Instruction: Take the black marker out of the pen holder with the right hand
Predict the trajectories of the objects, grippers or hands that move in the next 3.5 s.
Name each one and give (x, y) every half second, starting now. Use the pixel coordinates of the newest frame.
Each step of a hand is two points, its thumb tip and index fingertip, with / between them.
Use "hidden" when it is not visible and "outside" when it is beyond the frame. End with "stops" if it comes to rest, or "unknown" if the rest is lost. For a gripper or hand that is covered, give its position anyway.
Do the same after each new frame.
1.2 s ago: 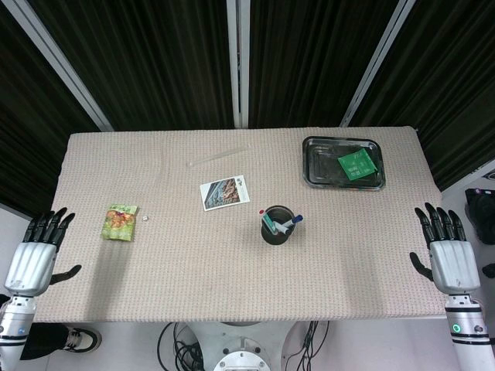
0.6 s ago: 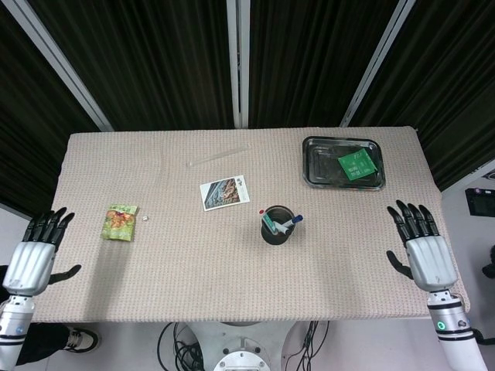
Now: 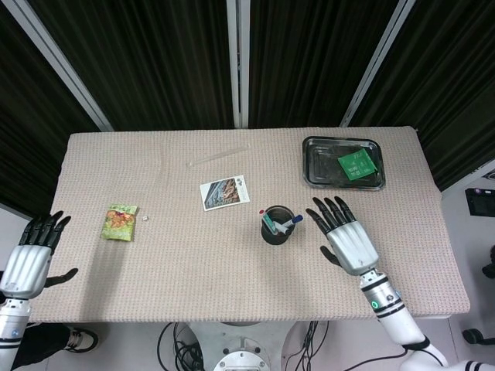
black-capped white marker: (279, 226) (279, 226) (279, 226) (279, 226) (281, 224) (308, 213) (342, 219) (336, 233)
right robot hand: (322, 247)/(307, 209) (299, 242)/(292, 220) (291, 238)/(284, 218) (288, 235)/(283, 220) (290, 231)/(286, 217) (320, 223)/(318, 212) (349, 226)/(347, 217) (355, 245)/(347, 217)

